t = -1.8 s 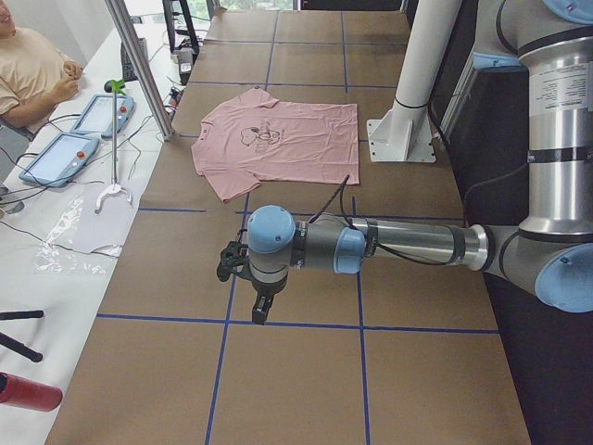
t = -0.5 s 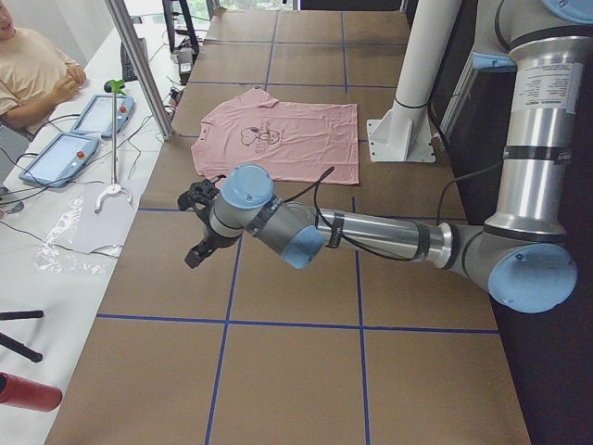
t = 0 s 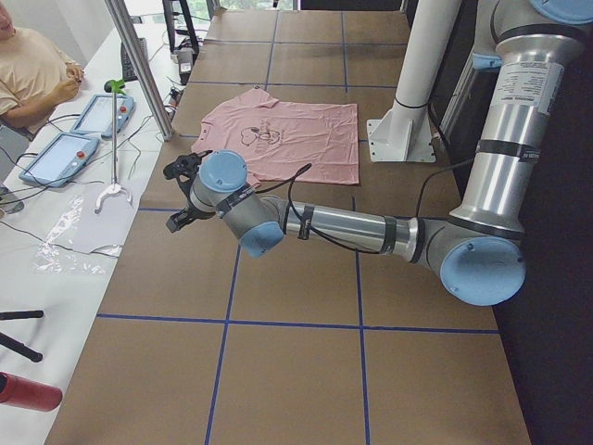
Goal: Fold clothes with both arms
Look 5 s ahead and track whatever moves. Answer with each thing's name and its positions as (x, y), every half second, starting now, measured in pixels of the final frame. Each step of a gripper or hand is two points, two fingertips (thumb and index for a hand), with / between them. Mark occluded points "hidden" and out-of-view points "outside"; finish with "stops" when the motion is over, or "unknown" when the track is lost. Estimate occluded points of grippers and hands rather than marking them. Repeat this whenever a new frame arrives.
hand on the left: (71, 79)/(79, 82) (70, 78)/(77, 82) (67, 73)/(76, 75) (64, 66)/(75, 65) (52, 53)/(62, 50) (38, 40)/(46, 35) (31, 36)/(37, 28) (25, 33)/(31, 24) (26, 35)/(32, 27) (27, 38)/(33, 30) (32, 40)/(39, 33)
hand on the right: (69, 70)/(75, 77) (68, 70)/(74, 76) (68, 68)/(74, 75) (68, 66)/(75, 74) (57, 55)/(64, 57) (43, 41)/(49, 36) (36, 37)/(42, 30) (31, 34)/(36, 27) (32, 37)/(37, 30) (32, 40)/(38, 33) (37, 42)/(42, 35)
robot's left gripper: (178, 227)/(207, 210) (192, 220)/(219, 205) (192, 219)/(220, 204) (192, 219)/(220, 204) (193, 219)/(220, 204) (193, 219)/(219, 203) (193, 219)/(219, 203) (193, 220)/(220, 204) (193, 220)/(220, 204) (190, 219)/(216, 203) (207, 197)/(223, 182)
robot's right gripper: (275, 10)/(272, 2) (261, 35)/(263, 29) (253, 72)/(256, 66) (250, 86)/(253, 80) (253, 92)/(255, 86) (254, 92)/(256, 88) (254, 91)/(254, 90) (246, 95)/(246, 95) (245, 105)/(245, 104) (244, 108)/(247, 101) (239, 73)/(241, 63)

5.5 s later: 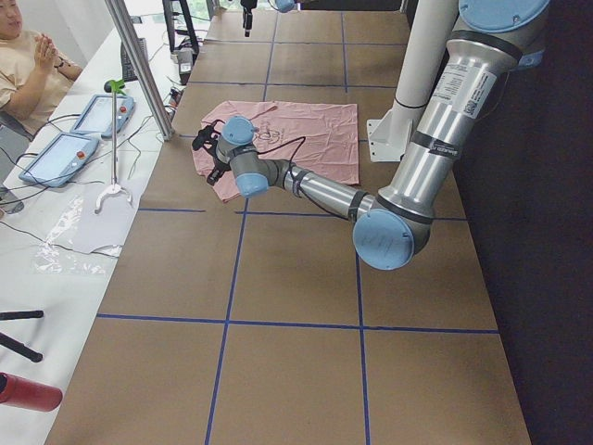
hand on the left: (37, 42)/(44, 35) (39, 48)/(48, 46) (39, 48)/(48, 46) (39, 47)/(48, 45) (42, 45)/(48, 40) (41, 43)/(46, 36) (37, 42)/(43, 33) (34, 41)/(40, 32) (32, 41)/(37, 32) (30, 42)/(35, 32) (28, 41)/(32, 31)
robot's left gripper: (214, 182)/(225, 168) (213, 182)/(220, 171) (213, 194)/(218, 183) (217, 198)/(222, 189) (218, 200)/(222, 192) (221, 195)/(221, 195) (224, 176)/(224, 176) (237, 148)/(237, 148) (236, 147)/(237, 143) (247, 142)/(253, 126) (277, 142)/(284, 124)
robot's right gripper: (247, 40)/(245, 32) (257, 31)/(254, 24) (257, 31)/(254, 24) (257, 31)/(254, 24) (257, 31)/(254, 24) (257, 31)/(255, 24) (257, 31)/(255, 24) (257, 31)/(254, 24) (256, 31)/(253, 24) (266, 42)/(266, 36) (306, 65)/(308, 59)

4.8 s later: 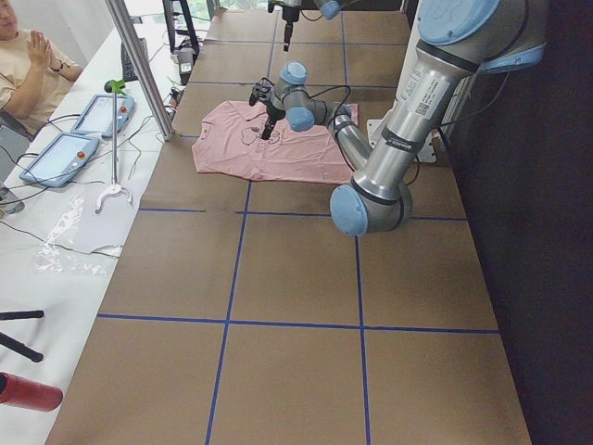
robot's left gripper: (263, 139)/(271, 122) (299, 150)/(305, 132) (332, 174)/(334, 159) (350, 181)/(351, 168) (356, 182)/(356, 171) (356, 185)/(356, 173) (357, 187)/(356, 177) (357, 184)/(357, 181) (357, 180)/(357, 180) (358, 175)/(358, 174) (358, 174)/(358, 173)
robot's right gripper: (286, 53)/(288, 48) (329, 82)/(332, 75) (344, 91)/(346, 84) (345, 91)/(347, 84) (345, 92)/(347, 84) (345, 92)/(347, 85) (345, 93)/(347, 85) (345, 93)/(347, 86) (346, 97)/(348, 89) (349, 104)/(351, 98) (350, 108)/(352, 102)

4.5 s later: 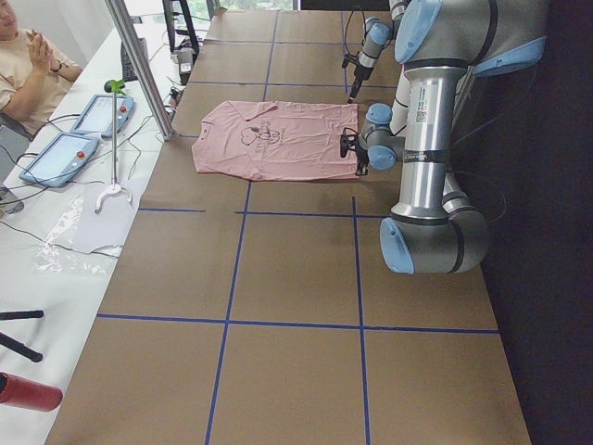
pink T-shirt: (277, 141) (277, 141) (277, 141) (277, 141) (277, 141) (286, 135) (292, 131) (287, 134) (283, 137) (278, 138) (274, 138)
hand on the left: (29, 41)/(34, 34) (29, 42)/(34, 35) (29, 43)/(34, 36) (30, 43)/(36, 36) (31, 43)/(38, 36) (34, 43)/(41, 37) (35, 43)/(43, 38) (36, 45)/(44, 40) (38, 47)/(46, 43) (40, 49)/(48, 46) (41, 51)/(50, 50)
hand on the right: (33, 41)/(30, 32) (34, 42)/(31, 33) (34, 43)/(32, 33) (36, 42)/(33, 32) (37, 41)/(34, 31) (39, 41)/(38, 31) (41, 41)/(42, 30) (41, 40)/(45, 29) (42, 38)/(47, 28) (45, 35)/(50, 25) (47, 32)/(53, 22)
robot's left gripper: (358, 175)/(358, 174) (358, 174)/(358, 173) (358, 174)/(358, 174) (358, 174)/(358, 174) (359, 173)/(359, 173) (364, 150)/(364, 149) (368, 111)/(368, 111) (326, 118)/(326, 117) (279, 131)/(279, 131) (247, 147)/(247, 146) (234, 167)/(234, 166)
robot's right gripper: (349, 104)/(351, 98) (350, 108)/(352, 102) (352, 108)/(353, 104) (354, 108)/(355, 106) (354, 106)/(354, 106) (358, 86)/(358, 85) (366, 54)/(366, 53) (341, 60)/(341, 60) (298, 69)/(299, 69) (266, 78)/(266, 78) (251, 93)/(252, 93)

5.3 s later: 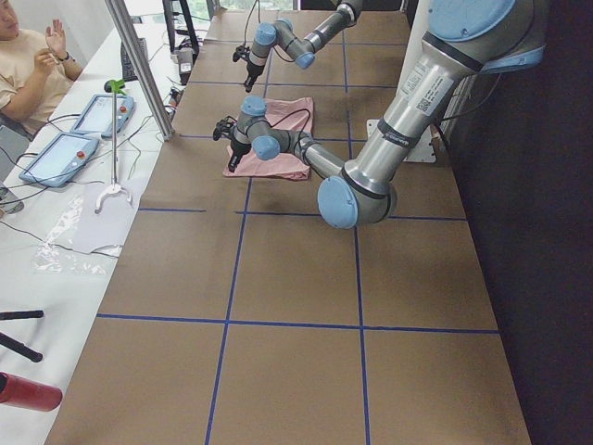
pink T-shirt: (271, 139) (271, 139) (271, 139) (271, 139) (271, 139) (269, 139) (268, 140) (263, 143) (253, 150) (244, 157) (238, 161)
hand on the left: (43, 53)/(52, 52) (47, 60)/(57, 60) (52, 67)/(62, 69) (56, 72)/(66, 75) (56, 72)/(66, 74) (55, 73)/(65, 75) (53, 73)/(62, 76) (52, 73)/(61, 74) (52, 71)/(61, 70) (52, 69)/(62, 66) (47, 67)/(58, 63)
hand on the right: (48, 31)/(55, 20) (48, 31)/(54, 21) (48, 32)/(53, 22) (47, 32)/(52, 23) (48, 32)/(52, 23) (48, 32)/(52, 23) (48, 32)/(51, 23) (48, 33)/(51, 23) (48, 33)/(51, 24) (48, 33)/(52, 24) (47, 39)/(49, 31)
robot's left gripper: (232, 172)/(235, 168) (245, 171)/(254, 156) (287, 182)/(292, 165) (308, 178)/(310, 170) (308, 178)/(310, 169) (308, 180)/(309, 172) (306, 176)/(306, 176) (278, 186)/(278, 185) (224, 192)/(224, 191) (193, 196)/(193, 196) (195, 188)/(202, 180)
robot's right gripper: (248, 93)/(249, 92) (242, 83)/(246, 74) (247, 78)/(252, 68) (248, 78)/(252, 68) (248, 78)/(252, 68) (248, 78)/(252, 67) (248, 77)/(252, 67) (248, 78)/(253, 68) (248, 78)/(253, 68) (248, 78)/(253, 68) (251, 93)/(257, 84)

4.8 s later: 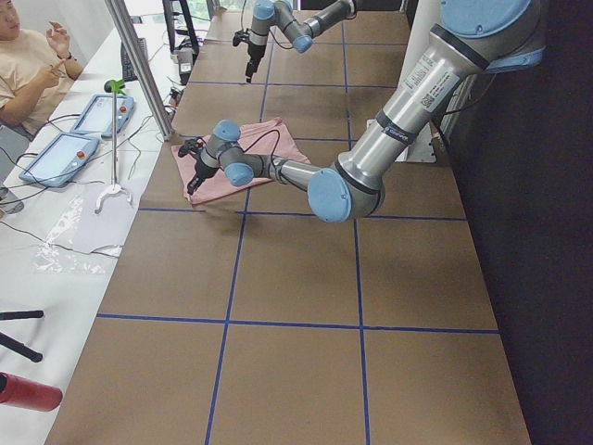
pink T-shirt: (238, 161) (238, 161) (238, 161) (238, 161) (238, 161) (239, 161) (239, 160) (243, 159) (252, 153) (263, 146) (274, 139)
hand on the left: (52, 69)/(62, 64) (42, 64)/(52, 61) (33, 59)/(43, 58) (35, 58)/(45, 58) (36, 57)/(46, 57) (35, 57)/(45, 56) (34, 57)/(44, 54) (34, 55)/(44, 53) outside outside outside
hand on the right: (48, 33)/(52, 24) (46, 46)/(45, 41) (44, 58)/(39, 55) (44, 55)/(40, 54) (44, 52)/(40, 51) (43, 52)/(39, 50) (42, 51)/(38, 49) (41, 49)/(37, 47) (41, 48)/(36, 44) stops
robot's left gripper: (191, 194)/(194, 191) (198, 187)/(210, 173) (201, 189)/(213, 174) (203, 191)/(214, 175) (203, 191)/(214, 175) (203, 191)/(215, 175) (203, 191)/(215, 175) (203, 191)/(215, 175) (204, 189)/(215, 173) (209, 182)/(220, 166) (240, 166)/(249, 148)
robot's right gripper: (249, 84)/(255, 74) (254, 105)/(259, 97) (255, 122)/(259, 115) (258, 126)/(260, 120) (260, 128)/(262, 122) (261, 130)/(264, 124) (262, 129)/(263, 127) (265, 126)/(265, 126) (292, 117)/(292, 116) (307, 110)/(307, 110) (310, 106)/(312, 99)

